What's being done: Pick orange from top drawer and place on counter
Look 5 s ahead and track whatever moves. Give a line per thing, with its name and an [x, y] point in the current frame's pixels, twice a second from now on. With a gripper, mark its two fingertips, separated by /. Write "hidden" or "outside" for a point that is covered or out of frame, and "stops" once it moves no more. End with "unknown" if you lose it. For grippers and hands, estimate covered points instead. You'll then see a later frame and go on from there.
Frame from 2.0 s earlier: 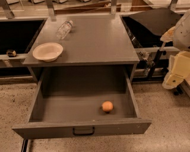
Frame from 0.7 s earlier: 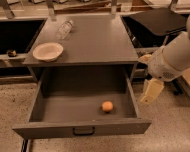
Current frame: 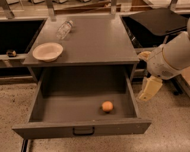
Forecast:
robot gripper: [138, 56]/[138, 100] [127, 65]/[129, 106] [116, 75]/[120, 112] [109, 84]/[113, 118] [106, 90]/[111, 120] [106, 93]/[110, 120] [107, 89]/[110, 119] [107, 87]/[111, 119] [107, 82]/[112, 116] [107, 81]/[113, 112] [108, 84]/[113, 112]

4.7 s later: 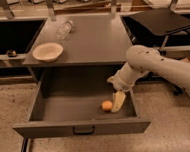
orange: [107, 106] [107, 106] [107, 106] [107, 106] [107, 106] [107, 105] [106, 104] [103, 102] [100, 95] [100, 88] [102, 71]
robot gripper: [107, 80]/[113, 111] [108, 86]/[113, 113] [109, 92]/[113, 114] [107, 93]/[111, 117] [105, 96]/[109, 116] [104, 99]/[106, 113] [102, 99]/[104, 111] [99, 96]/[102, 109] [96, 91]/[99, 102] [95, 84]/[98, 95] [98, 67]/[100, 78]

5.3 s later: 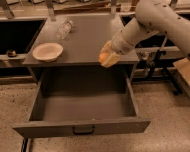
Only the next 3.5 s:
orange: [104, 58] [102, 43] [102, 40] [102, 41] [100, 44] stops
robot gripper: [101, 53]/[102, 65] [98, 40]/[100, 50] [99, 36]/[99, 45] [99, 38]/[98, 46] [98, 41]/[97, 49] [100, 40]/[96, 51] [104, 35]/[96, 55] [104, 35]/[96, 55]

